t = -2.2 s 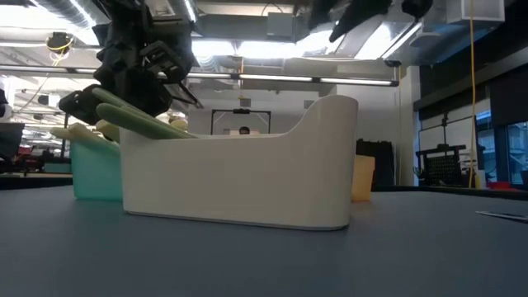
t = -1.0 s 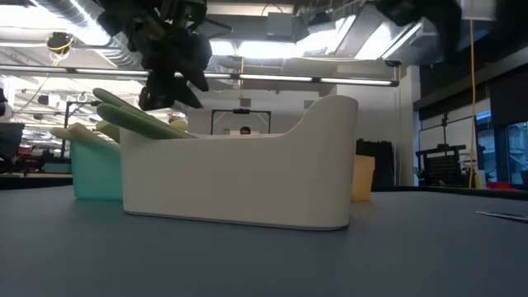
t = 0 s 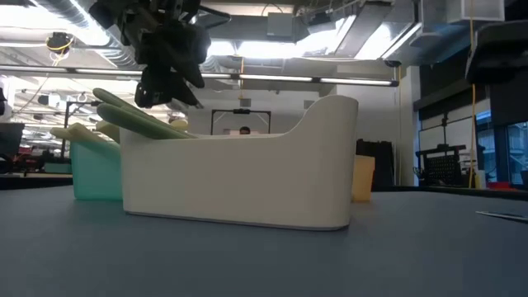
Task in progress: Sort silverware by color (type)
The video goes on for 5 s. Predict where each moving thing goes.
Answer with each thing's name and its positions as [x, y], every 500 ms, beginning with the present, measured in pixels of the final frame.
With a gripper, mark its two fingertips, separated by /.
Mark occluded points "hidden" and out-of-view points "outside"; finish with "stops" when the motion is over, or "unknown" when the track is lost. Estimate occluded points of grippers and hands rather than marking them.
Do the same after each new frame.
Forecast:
knife with pale yellow handle: [518, 218] [518, 218] [520, 217] [526, 216] [523, 209] [507, 174] [490, 139] [419, 112] [335, 87] [272, 59] [266, 47]
robot's left gripper: [194, 102]/[200, 87] [194, 102]/[199, 87] [194, 102]/[199, 88] [194, 102]/[199, 88] [194, 102]/[199, 88] [193, 102]/[199, 87] [194, 101]/[199, 86] [195, 100]/[200, 85] [218, 76]/[223, 58] [236, 51]/[241, 31] [239, 46]/[245, 25]
robot's right gripper: outside outside outside outside outside outside [510, 150]/[493, 147] [413, 75]/[402, 72] [315, 76]/[309, 72] [271, 59]/[268, 56] [261, 43]/[259, 39]

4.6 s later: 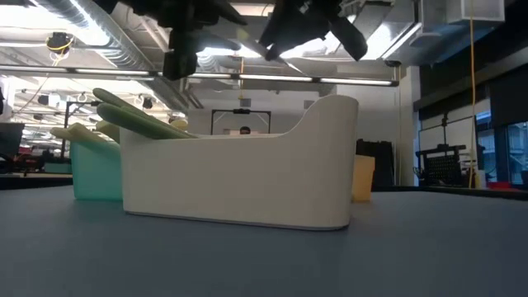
knife with pale yellow handle: [266, 52] [266, 45] [266, 44] [265, 42] [265, 42] [266, 41] [266, 40] [263, 41] [252, 47] [241, 52] [216, 57]
robot's left gripper: [238, 48]/[243, 28] [240, 46]/[245, 25] [243, 48]/[249, 28] [244, 49]/[249, 29] [244, 47]/[249, 31] [244, 45]/[246, 37] [245, 44]/[247, 37] [245, 42]/[247, 35] [246, 44]/[248, 38] [242, 65]/[245, 59] [199, 58]/[201, 53]
robot's right gripper: [267, 54]/[264, 50] [261, 43]/[259, 39] [260, 43]/[258, 39] [260, 43]/[258, 39] [260, 43]/[258, 39] [260, 43]/[258, 39] [260, 43]/[258, 39] [259, 45]/[253, 37] [260, 49]/[247, 29] [270, 17]/outside outside

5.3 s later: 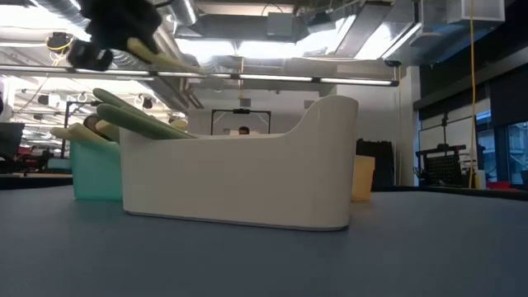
knife with pale yellow handle: [165, 61] [89, 74] [70, 97] [96, 119] [99, 128] [102, 137] stops
robot's left gripper: [156, 59]/[159, 54] [73, 65]/[79, 60] [42, 84]/[49, 81] [70, 107]/[76, 105] [79, 129]/[85, 128] [76, 130]/[89, 127] [74, 117]/[89, 111] [88, 78]/[99, 66] [135, 60]/[136, 49] [160, 14]/[156, 5] outside
robot's right gripper: outside outside [411, 0]/outside [418, 2]/outside [420, 3]/outside [431, 2]/[414, 1] [432, 2]/[414, 1] [432, 2]/[414, 1] outside/[417, 1] outside outside

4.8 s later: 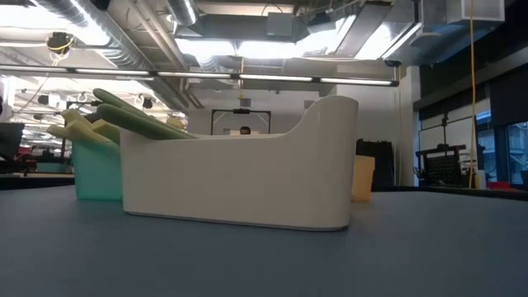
robot's left gripper: outside outside [120, 20]/[111, 12] [127, 39]/[119, 31] [137, 59]/[129, 53] [139, 67]/[132, 61] [139, 68]/[133, 62] [139, 69]/[133, 63] stops
robot's right gripper: outside outside outside outside outside outside outside/[450, 10] [449, 19]/[430, 34] [423, 35]/[409, 46] [420, 57]/[408, 65] [437, 53]/[422, 63]

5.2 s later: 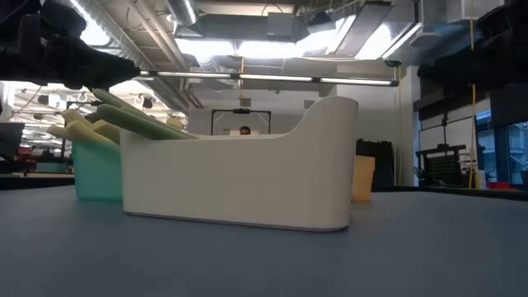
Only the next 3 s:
robot's right gripper: [437, 59]/[420, 69] [429, 68]/[415, 77] stops

